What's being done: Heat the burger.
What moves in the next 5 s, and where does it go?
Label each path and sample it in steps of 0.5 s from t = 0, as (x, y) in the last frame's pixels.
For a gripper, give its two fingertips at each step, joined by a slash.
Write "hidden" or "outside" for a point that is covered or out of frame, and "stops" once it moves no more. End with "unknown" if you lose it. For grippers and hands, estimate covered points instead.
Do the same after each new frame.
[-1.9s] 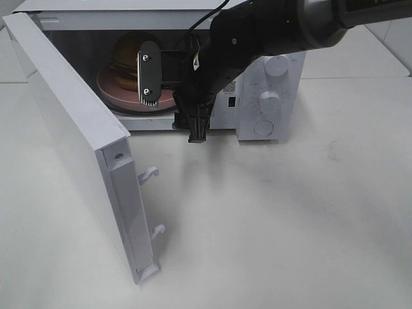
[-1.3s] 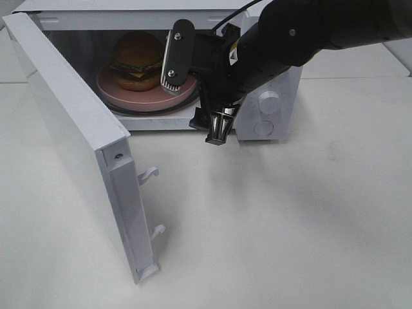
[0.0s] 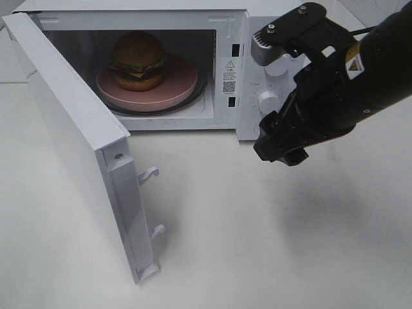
right gripper: (257, 149)/(285, 111) (308, 153)/(327, 129) outside outside outside outside outside outside outside outside outside

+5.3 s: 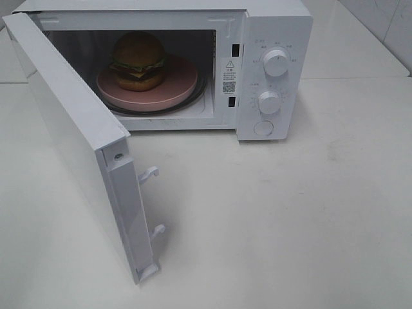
white microwave door: (81, 142) (81, 142) (81, 142) (81, 142) (81, 142) (84, 140) (105, 125) (129, 101) (133, 84) (132, 79) (132, 77)
left gripper: outside outside outside outside outside (32, 122)/(34, 127) (84, 111)/(87, 115) (126, 88)/(129, 92) (154, 71)/(158, 73) (179, 69)/(183, 71) (192, 70)/(196, 72)

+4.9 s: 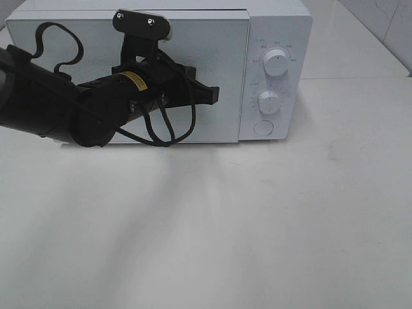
left gripper: (191, 70)/(194, 72) (199, 72)/(203, 74) (184, 89)/(188, 91) (176, 155)/(181, 158) (122, 191)/(126, 195) outside outside outside outside outside outside

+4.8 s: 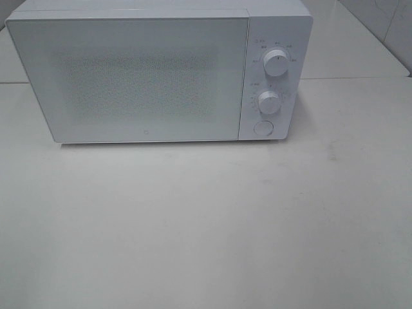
right gripper: outside outside outside outside outside outside (386, 84)/(392, 75) (359, 84)/(370, 79) (345, 91)/(364, 94) (311, 108)/(341, 112) (282, 109)/(319, 113)

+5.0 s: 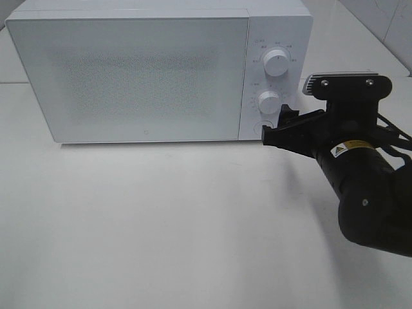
right gripper: (284, 109)/(321, 114) (261, 100)/(300, 103) (250, 98)/(290, 101) (245, 102)/(285, 104) (245, 101)/(284, 103) (252, 99)/(280, 101) (258, 99)/(277, 101) (259, 97)/(277, 104) (265, 92)/(273, 109) (270, 92)/(267, 111) (272, 92)/(264, 111)

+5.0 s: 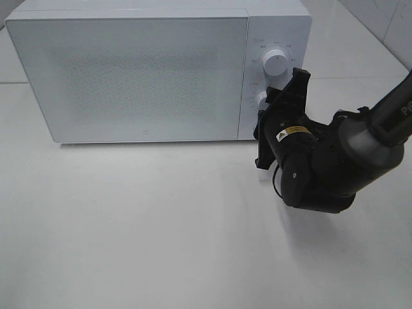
right gripper: (272, 92)/(264, 111) (272, 92)/(264, 112) (272, 91)/(263, 114) (274, 84)/(266, 121) (271, 90)/(271, 132) (248, 115)/(266, 148) (240, 130)/(255, 145) (261, 138)/(273, 153) (282, 145)/(291, 161) (294, 150)/(302, 166) outside

